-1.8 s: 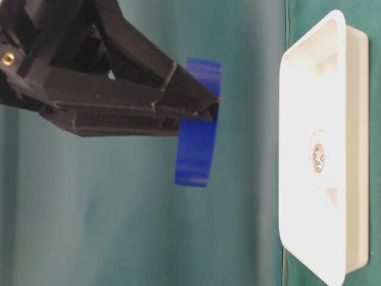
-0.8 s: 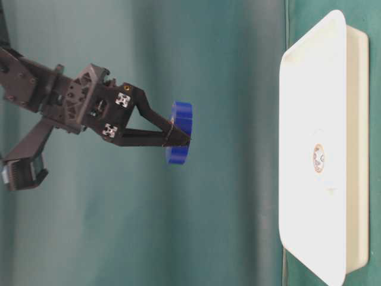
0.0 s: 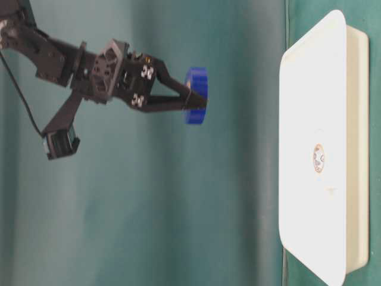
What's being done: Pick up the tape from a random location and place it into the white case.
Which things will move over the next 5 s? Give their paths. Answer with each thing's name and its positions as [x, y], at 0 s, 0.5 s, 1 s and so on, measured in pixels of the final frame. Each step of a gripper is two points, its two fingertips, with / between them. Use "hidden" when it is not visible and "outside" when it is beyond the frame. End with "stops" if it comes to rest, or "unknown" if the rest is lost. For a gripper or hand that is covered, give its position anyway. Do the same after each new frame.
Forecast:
blue tape roll: [196, 96] [192, 87] [192, 87] [192, 87] [193, 87] [258, 89] [309, 86] [313, 87] [316, 87] [321, 85] [326, 85]
right gripper: [207, 104]/[202, 104] [203, 95]/[199, 95] [202, 95]/[199, 95] [202, 95]/[199, 95] [204, 95]/[201, 95] [272, 95]/[267, 95] [327, 94]/[318, 95] [332, 95]/[323, 95] [318, 94]/[307, 95] [282, 94]/[273, 94] [247, 90]/[240, 89]

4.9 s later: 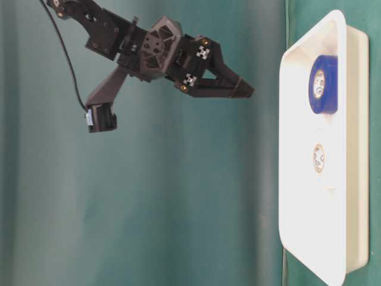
right gripper: [253, 93]/[245, 94] [221, 76]/[219, 72] [189, 59]/[192, 50] [163, 45]/[171, 32] outside outside outside outside outside outside outside

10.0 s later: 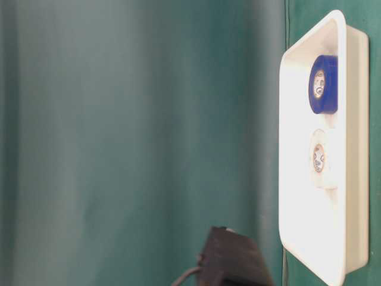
teal tape roll: hidden hidden hidden hidden hidden hidden [139, 272] [165, 247] [171, 228] [177, 210] [177, 210]
left gripper: outside outside outside outside outside outside outside [168, 246]/[164, 242] [173, 228]/[170, 225] [179, 211]/[176, 209] [178, 210]/[175, 209]

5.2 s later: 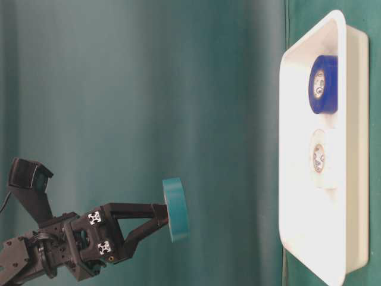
teal tape roll: [176, 210] [176, 210] [232, 212] [289, 215] [317, 217] [321, 217] [330, 217] stops
left gripper: [178, 210]/[175, 209] [178, 210]/[175, 209] [234, 213]/[230, 211] [290, 215]/[286, 214] [318, 218]/[314, 216] [320, 218]/[316, 215] [323, 215]/[316, 213] [277, 217]/[269, 215] [259, 215]/[251, 212] [278, 206]/[258, 199] [247, 235]/[228, 221]

